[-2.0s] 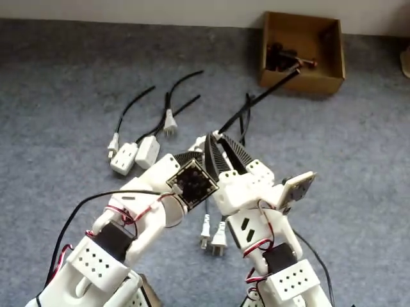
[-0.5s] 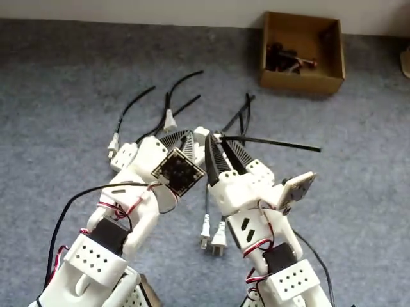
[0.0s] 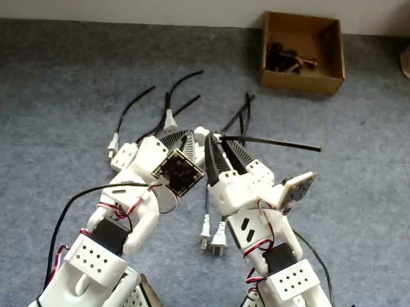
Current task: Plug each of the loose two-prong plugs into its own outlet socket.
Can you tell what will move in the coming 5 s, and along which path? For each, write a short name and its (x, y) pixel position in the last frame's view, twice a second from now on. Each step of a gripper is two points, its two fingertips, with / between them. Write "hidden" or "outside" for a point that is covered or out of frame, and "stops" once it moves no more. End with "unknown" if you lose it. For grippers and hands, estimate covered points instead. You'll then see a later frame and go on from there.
white two-prong plug with black cord: (206, 136) (206, 136) (206, 136) (206, 136) (207, 135) (208, 135) (210, 132) (209, 131) (212, 132) (231, 141) (239, 161)
left gripper: (189, 130)/(192, 132) (193, 134)/(195, 136) (193, 134)/(195, 136) (193, 137)/(196, 139) (193, 134)/(196, 136) (193, 129)/(196, 131) (194, 119)/(197, 121) (190, 103)/(193, 105) (176, 101)/(180, 103) (134, 129)/(140, 130) (125, 151)/(129, 152)
right gripper: (210, 133)/(220, 134) (210, 133)/(220, 134) (210, 133)/(220, 134) (210, 133)/(220, 134) (211, 133)/(220, 133) (212, 131)/(221, 133) (214, 130)/(222, 130) (211, 132)/(219, 130) (215, 133)/(223, 132) (232, 140)/(240, 142) (237, 160)/(245, 162)

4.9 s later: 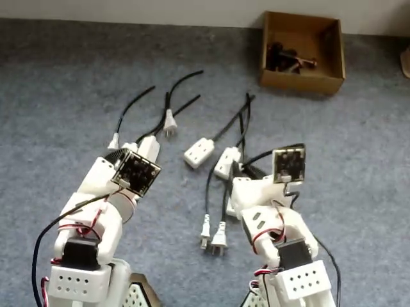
white two-prong plug with black cord: (236, 162) (253, 156) (256, 149) hidden hidden hidden hidden hidden hidden hidden hidden
left gripper: (125, 149)/(129, 150) (125, 159)/(129, 160) (125, 165)/(130, 166) stops
right gripper: (234, 161)/(242, 164) (249, 154)/(258, 156) (251, 146)/(261, 147) (231, 136)/(241, 135) (208, 136)/(217, 132) (195, 134)/(204, 130) (195, 144)/(204, 140) (193, 150)/(203, 146) (195, 149)/(204, 146) (193, 152)/(202, 149) (191, 154)/(201, 150)

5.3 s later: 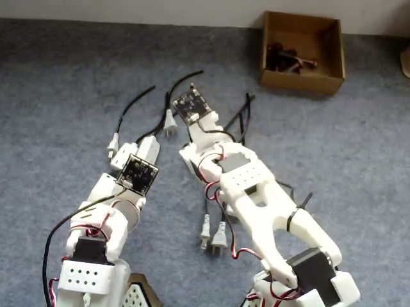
right gripper: (191, 154)/(201, 150) (188, 157)/(198, 153) (187, 159)/(200, 154) (185, 157)/(201, 153) (185, 157)/(203, 152) (186, 157)/(203, 152) (188, 158)/(204, 153) (189, 159)/(204, 153) (218, 152)/(229, 148) (257, 147)/(262, 147) (260, 177)/(264, 176)

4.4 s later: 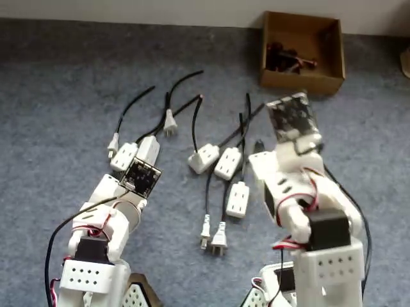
white two-prong plug with black cord: (197, 157) (197, 157) (197, 157) (197, 157) (197, 157) (197, 157) (197, 155) (198, 152) (198, 152) (192, 145) (190, 142)
white outlet socket with black cord: (204, 159) (204, 159) (204, 159) (204, 159) (204, 159) (204, 159) (204, 159) (204, 159) (203, 158) (193, 152) (190, 148)
left gripper: (127, 169)/(132, 171) (131, 166)/(135, 168) (134, 162)/(138, 165) (161, 149)/(167, 154) (174, 148)/(186, 161) (181, 148)/(197, 168) (187, 148)/(202, 167) (193, 149)/(208, 166) (195, 150)/(208, 164) (186, 143)/(199, 159) (184, 140)/(196, 155)
right gripper: (257, 141)/(261, 141) (259, 171)/(263, 170) (261, 201)/(265, 200) stops

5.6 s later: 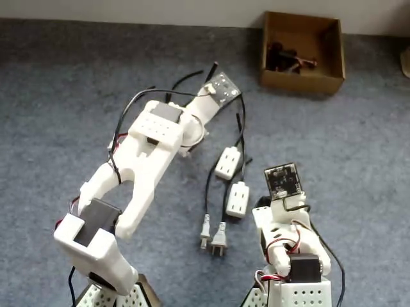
white two-prong plug with black cord: (187, 139) (182, 142) (177, 146) (174, 149) (177, 153) (180, 154) (182, 155) (183, 155) (185, 154) (185, 153) (176, 142)
white outlet socket with black cord: (188, 145) (183, 148) (179, 151) (176, 155) (180, 159) (184, 162) (188, 164) (190, 165) (190, 165) (190, 165) (182, 152)
left gripper: (181, 137)/(193, 151) (176, 141)/(189, 154) (171, 144)/(185, 157) (167, 147)/(182, 160) (167, 148)/(188, 161) (171, 150)/(194, 167) (176, 151)/(199, 175) (179, 153)/(200, 181) (181, 156)/(198, 185) (182, 157)/(196, 179) (174, 145)/(188, 162)

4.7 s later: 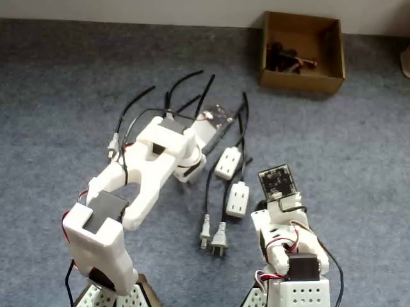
white two-prong plug with black cord: (185, 153) (170, 134) (155, 115) (110, 106) (39, 112) hidden hidden hidden hidden hidden hidden
white outlet socket with black cord: (190, 164) (177, 144) (163, 125) (120, 115) (49, 120) hidden hidden hidden hidden hidden hidden
left gripper: (182, 157)/(195, 174) (168, 138)/(183, 154) (155, 118)/(170, 133) (111, 110)/(127, 123) (40, 116)/(56, 129) outside outside outside outside outside outside

